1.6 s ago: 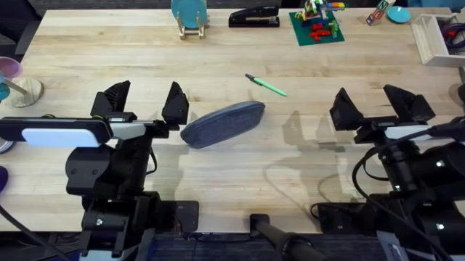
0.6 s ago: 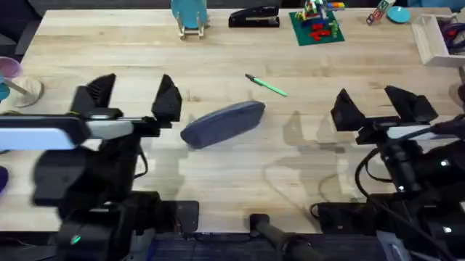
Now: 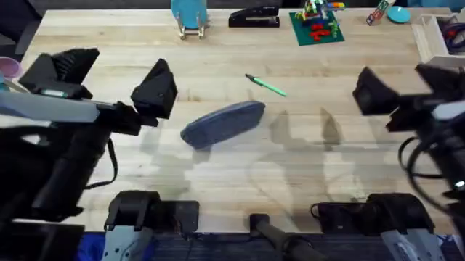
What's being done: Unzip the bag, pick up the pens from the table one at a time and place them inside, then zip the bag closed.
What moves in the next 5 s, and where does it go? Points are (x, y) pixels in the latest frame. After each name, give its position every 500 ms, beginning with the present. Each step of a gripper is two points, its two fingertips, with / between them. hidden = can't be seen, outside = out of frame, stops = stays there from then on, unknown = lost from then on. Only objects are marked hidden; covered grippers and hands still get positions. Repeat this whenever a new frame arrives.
robot's left gripper: (98, 51)/(156, 58) (136, 41)/(189, 71) (174, 72)/(211, 117) (177, 88)/(209, 131) (177, 99)/(208, 137) (181, 103)/(210, 127) (188, 116)/(211, 140) (179, 115)/(202, 135) (175, 115)/(198, 135) (179, 112)/(201, 134) (192, 119)/(208, 144)
robot's right gripper: (369, 69)/(418, 67) (362, 24)/(408, 18) (349, 24)/(390, 18) (348, 24)/(389, 18) (347, 27)/(388, 21) stops

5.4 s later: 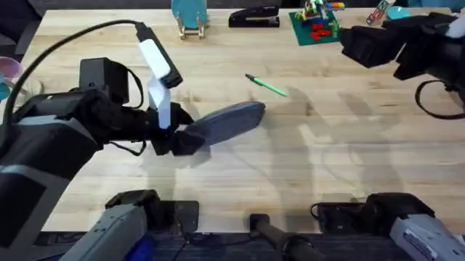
robot's left gripper: (196, 124)/(204, 137) (199, 129)/(199, 129) stops
robot's right gripper: (345, 28)/(385, 22) (345, 28)/(385, 22) (337, 33)/(375, 23) (311, 45)/(336, 26) (313, 79)/(324, 46) (318, 80)/(323, 38) (312, 85)/(311, 47) (304, 99)/(297, 66) (300, 108)/(289, 76) (292, 113)/(280, 84) (288, 116)/(274, 86)

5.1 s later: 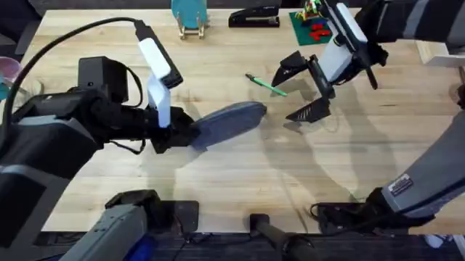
robot's right gripper: (287, 116)/(274, 86) (286, 116)/(272, 87) (280, 118)/(265, 89) (272, 122)/(258, 95) (266, 119)/(255, 98) (263, 112)/(259, 106) (263, 109)/(263, 109) (269, 105)/(268, 105) (271, 104)/(271, 104) (270, 98)/(270, 98) (264, 98)/(264, 98)

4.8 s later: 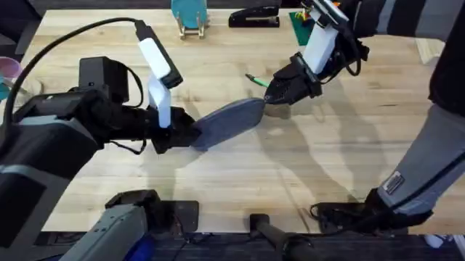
robot's left gripper: (199, 128)/(199, 128) (199, 128)/(199, 128) (199, 128)/(199, 128) (198, 128)/(198, 128) (198, 129)/(198, 129) (198, 128)/(198, 128) (198, 129)/(198, 129) (198, 129)/(198, 129) (198, 129)/(198, 129) (198, 129)/(198, 129) (190, 117)/(207, 144)
robot's right gripper: (267, 99)/(267, 99) (263, 96)/(263, 96) (256, 93)/(256, 93) (248, 94)/(248, 94) (237, 98)/(237, 98) (218, 103)/(218, 103) (205, 113)/(205, 113) (200, 118)/(200, 118) (208, 132)/(188, 103) (210, 132)/(193, 105) (220, 102)/(219, 81)

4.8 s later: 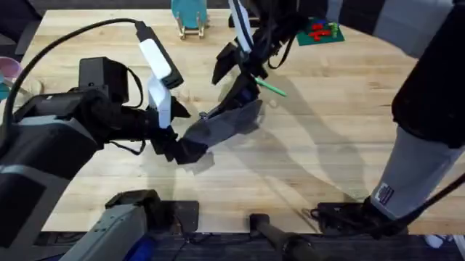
robot's left gripper: (191, 118)/(206, 141) (186, 108)/(203, 136) (174, 100)/(197, 131) (151, 111)/(187, 133) stops
robot's right gripper: (217, 107)/(212, 84) (221, 95)/(222, 74) (235, 83)/(239, 64) (247, 86)/(251, 71) (246, 84)/(256, 74) (249, 76)/(254, 72) (255, 69)/(255, 69) (248, 74)/(248, 74) (240, 76)/(240, 76) (239, 86)/(239, 86) (239, 97)/(239, 97)

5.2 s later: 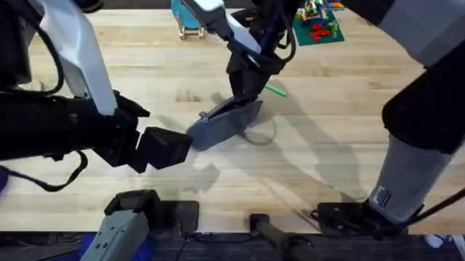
robot's right gripper: (236, 98)/(236, 98) (232, 108)/(232, 108) (232, 117)/(232, 117) (242, 128)/(224, 108) (242, 128)/(224, 108) (242, 128)/(225, 108) (232, 95)/(219, 67) (250, 46)/(266, 25) (254, 42)/(275, 25) (263, 49)/(287, 32) (269, 79)/(291, 63)

